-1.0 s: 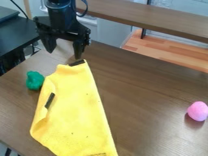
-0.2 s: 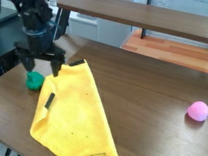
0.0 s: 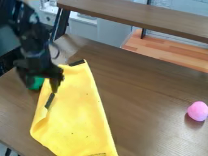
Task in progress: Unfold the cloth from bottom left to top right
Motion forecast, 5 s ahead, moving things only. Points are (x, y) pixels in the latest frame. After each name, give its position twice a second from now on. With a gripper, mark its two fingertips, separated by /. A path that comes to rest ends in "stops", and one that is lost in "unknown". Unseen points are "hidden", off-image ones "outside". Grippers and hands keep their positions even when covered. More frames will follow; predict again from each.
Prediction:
yellow cloth: (74, 113) (74, 113) (74, 113) (74, 113) (81, 113) (84, 110) (92, 105) (100, 102) (105, 103) (109, 105) (111, 106)
black robot gripper: (28, 87)/(55, 93) (28, 98)/(51, 102) (31, 104)/(48, 107) (40, 100)/(46, 102) (62, 85)/(66, 87) (99, 87)/(103, 88) (129, 87)/(133, 88) (147, 85)/(151, 86) (154, 84)/(158, 84) (161, 84)/(166, 84) (159, 89)/(169, 88)

